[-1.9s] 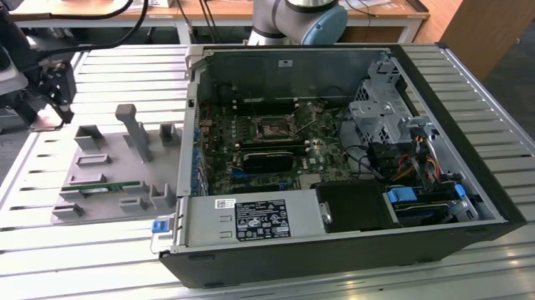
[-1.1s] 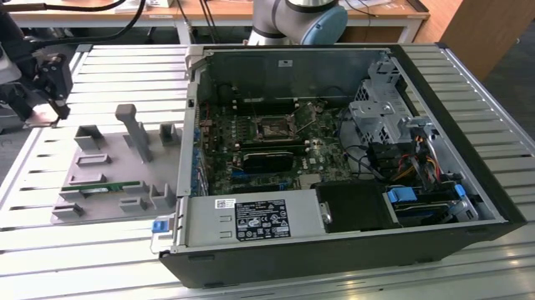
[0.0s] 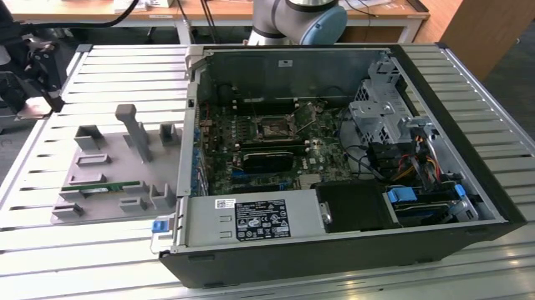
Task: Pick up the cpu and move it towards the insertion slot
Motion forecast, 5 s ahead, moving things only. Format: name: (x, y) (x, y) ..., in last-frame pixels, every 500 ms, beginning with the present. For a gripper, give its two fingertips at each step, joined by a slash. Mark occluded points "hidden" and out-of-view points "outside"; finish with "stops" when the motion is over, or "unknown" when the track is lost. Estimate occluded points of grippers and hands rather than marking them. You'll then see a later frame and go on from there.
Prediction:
square metallic CPU: (36, 108) (30, 104) (25, 99) (23, 93) (21, 88) (18, 82) (20, 79) (30, 77) (43, 74) (56, 73) (71, 73)
black two-finger gripper: (18, 111)/(57, 109) (12, 106)/(52, 104) (7, 101)/(48, 99) (4, 95)/(46, 93) (2, 90)/(44, 88) (0, 84)/(42, 82) (2, 81)/(43, 78) (12, 79)/(53, 77) (25, 77)/(66, 76) (38, 76)/(77, 75) (54, 75)/(93, 74)

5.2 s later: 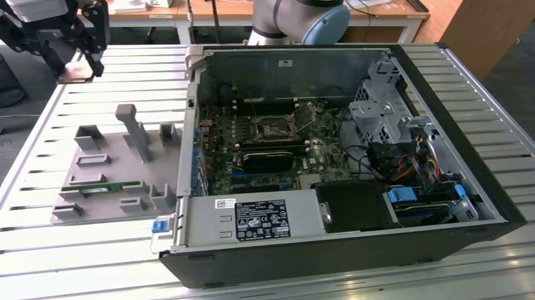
square metallic CPU: (78, 73) (91, 72) (104, 72) (116, 71) (128, 71) (140, 70) (153, 70) (166, 70) (178, 69) (189, 69) (197, 69)
black two-finger gripper: (60, 75)/(99, 74) (74, 74)/(111, 74) (87, 75)/(125, 73) (98, 75)/(136, 73) (110, 75)/(147, 73) (122, 75)/(160, 73) (135, 74)/(172, 73) (148, 74)/(184, 72) (160, 74)/(196, 72) (171, 74)/(206, 71) (179, 73)/(214, 71)

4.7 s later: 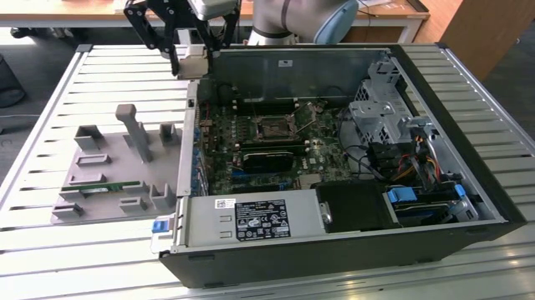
square metallic CPU: (193, 69) (199, 69) (206, 68) (213, 68) (220, 68) (225, 68) (232, 68) (239, 68) (246, 67) (253, 66) (261, 65)
black two-finger gripper: (176, 73)/(211, 71) (182, 73)/(217, 71) (189, 73)/(223, 71) (196, 73)/(230, 71) (202, 72)/(237, 71) (208, 72)/(243, 70) (214, 72)/(249, 70) (222, 71)/(256, 70) (229, 71)/(263, 70) (237, 70)/(271, 69) (245, 68)/(278, 67)

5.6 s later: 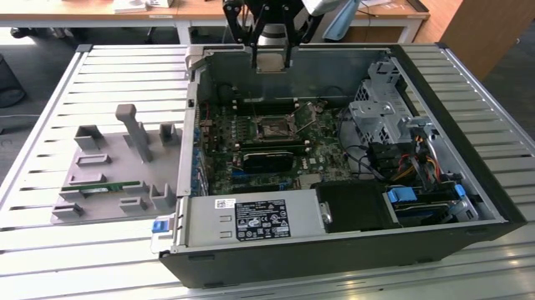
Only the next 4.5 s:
square metallic CPU: (270, 63) (275, 62) (280, 60) (284, 59) (284, 56) (283, 53) (283, 51) stops
black two-finger gripper: (254, 67)/(287, 66) (260, 65)/(292, 65) (265, 64)/(298, 64) (268, 63)/(300, 62) (268, 60)/(300, 59) (268, 57)/(299, 56) (267, 55)/(299, 54) stops

